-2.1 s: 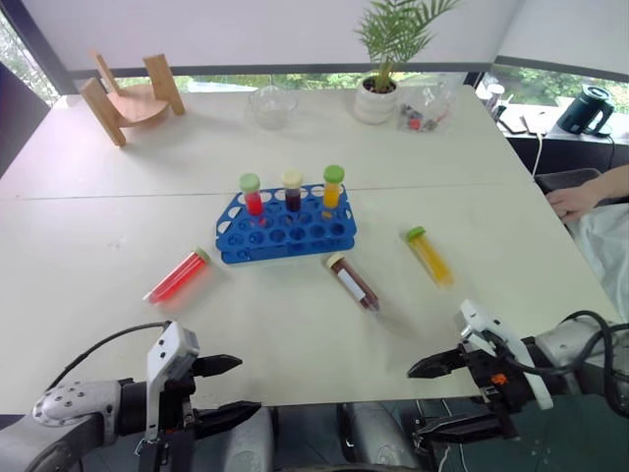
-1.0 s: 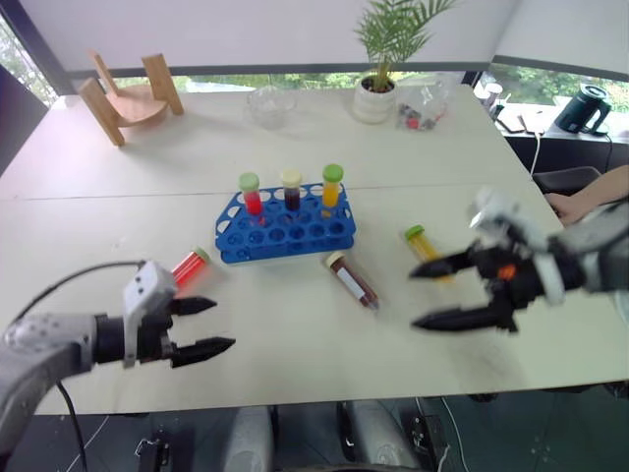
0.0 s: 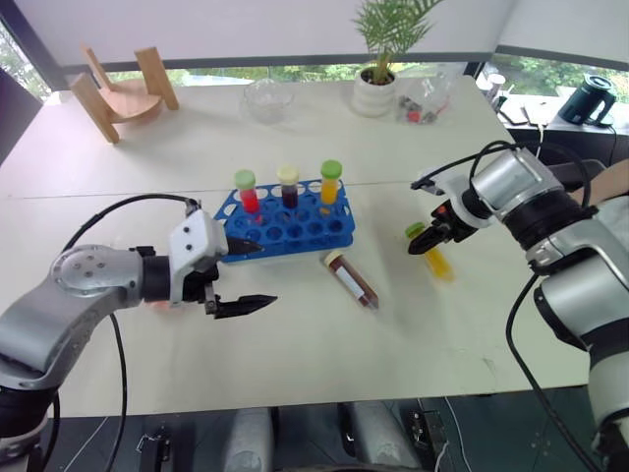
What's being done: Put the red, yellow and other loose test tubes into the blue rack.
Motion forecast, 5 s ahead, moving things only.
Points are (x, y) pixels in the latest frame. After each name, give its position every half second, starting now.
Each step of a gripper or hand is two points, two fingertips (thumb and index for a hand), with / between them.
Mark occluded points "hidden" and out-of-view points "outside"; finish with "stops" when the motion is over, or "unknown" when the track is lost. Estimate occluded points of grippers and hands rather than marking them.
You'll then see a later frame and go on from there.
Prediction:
yellow test tube with green cap: (429, 257) (399, 226) (354, 196) (331, 192) (329, 199) (333, 209) (335, 217) (334, 217) stops
left gripper: (264, 247)/(278, 297) (241, 237)/(254, 284) (210, 224)/(224, 266) (197, 221)/(212, 261) (198, 226)/(213, 265) (200, 225)/(215, 264) (206, 231)/(221, 271) (223, 244)/(237, 289) (239, 258)/(252, 307) (232, 262)/(246, 308) (227, 262)/(243, 306)
right gripper: (433, 237)/(409, 252) (401, 210)/(382, 220) (360, 177)/(339, 185) (339, 172)/(316, 180) (337, 181)/(314, 190) (341, 186)/(314, 200) (346, 197)/(312, 221) (349, 226)/(316, 251) (351, 254)/(320, 282) (353, 272)/(336, 292) (350, 278)/(338, 296)
human hand: outside outside (559, 218)/(549, 212) (560, 219)/(551, 213) (563, 221)/(553, 214) (563, 221)/(553, 214) (563, 221)/(553, 214) outside outside (589, 220)/(572, 223) (584, 219)/(569, 222)

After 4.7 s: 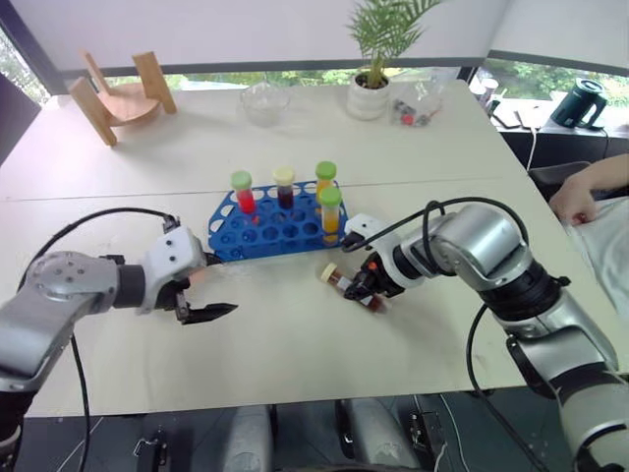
brown test tube with cream cap: (354, 289) (346, 287) (321, 254) (284, 202) (276, 173) (278, 190) (280, 206) (284, 219) (291, 222) stops
left gripper: (223, 262)/(239, 306) (230, 262)/(245, 306) (218, 248)/(234, 291) (192, 226)/(212, 265) (174, 211)/(195, 249) (177, 216)/(197, 254) (179, 220)/(199, 258) (181, 220)/(201, 258) (155, 220)/(176, 256) (178, 245)/(196, 269) (187, 246)/(199, 261)
right gripper: (354, 279)/(344, 296) (347, 277)/(334, 297) (324, 241)/(306, 260) (290, 182)/(266, 198) (284, 150)/(257, 158) (285, 169)/(261, 177) (286, 187)/(264, 196) (291, 186)/(255, 208) (286, 174)/(259, 225) (305, 251)/(307, 317) (320, 260)/(321, 322)

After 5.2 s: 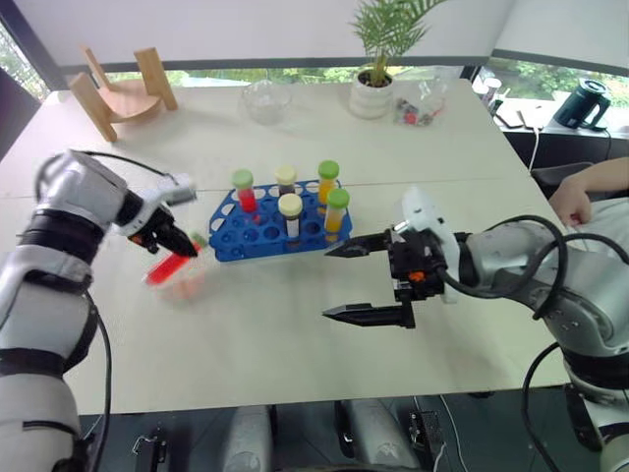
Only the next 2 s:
red test tube with green cap: (175, 261) (209, 214) (245, 208) (251, 212) (250, 221)
left gripper: (188, 243)/(198, 256) (212, 195)/(224, 204) (237, 187)/(256, 195) (230, 201)/(253, 218) (210, 227)/(236, 258)
right gripper: (324, 254)/(322, 314) (339, 230)/(332, 283) (348, 207)/(337, 253) (356, 217)/(345, 260) (369, 242)/(359, 283)

